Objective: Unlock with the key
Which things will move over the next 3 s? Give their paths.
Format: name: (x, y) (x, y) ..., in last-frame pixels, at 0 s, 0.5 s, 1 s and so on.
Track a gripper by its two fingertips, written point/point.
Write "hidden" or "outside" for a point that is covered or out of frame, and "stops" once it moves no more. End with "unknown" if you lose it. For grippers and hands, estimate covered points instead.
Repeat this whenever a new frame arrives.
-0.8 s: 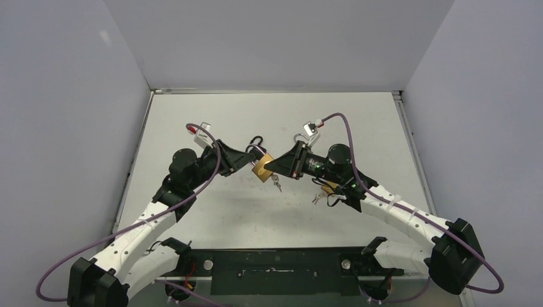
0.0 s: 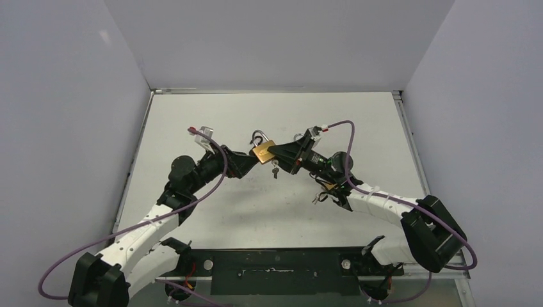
brass padlock with keys: (264, 149) (292, 152) (288, 189) (283, 193) (285, 188) stops
robot's left gripper: (245, 153)/(258, 157) (231, 168)/(248, 169) (229, 171)/(247, 170) (225, 172)/(244, 170) (204, 175)/(229, 171) (182, 169)/(211, 165) (165, 170)/(195, 163)
robot's right gripper: (269, 148)/(268, 151) (295, 150)/(297, 153) (289, 186)/(292, 189) (278, 189)/(286, 196) (286, 174)/(307, 184) (341, 156)/(367, 170) (380, 155)/(406, 174)

